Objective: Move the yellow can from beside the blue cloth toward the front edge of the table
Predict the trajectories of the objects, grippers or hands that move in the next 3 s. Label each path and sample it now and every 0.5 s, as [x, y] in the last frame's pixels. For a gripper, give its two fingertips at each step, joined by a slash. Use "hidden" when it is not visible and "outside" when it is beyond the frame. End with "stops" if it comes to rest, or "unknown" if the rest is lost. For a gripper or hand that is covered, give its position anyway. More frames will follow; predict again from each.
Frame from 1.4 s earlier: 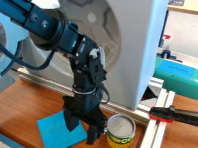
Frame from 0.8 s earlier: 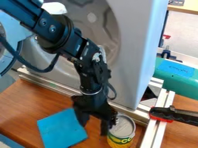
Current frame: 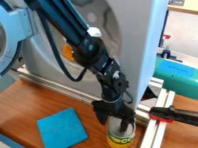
yellow corn can: [121, 132] [117, 142] [115, 146] [107, 147] hidden [99, 147] [99, 147]
black robot gripper: [103, 124]/[123, 131] [92, 136]/[113, 144] [88, 146]/[110, 147] [76, 147]/[101, 147] [68, 147]/[95, 147] [62, 134]/[86, 139] [41, 103]/[64, 107]

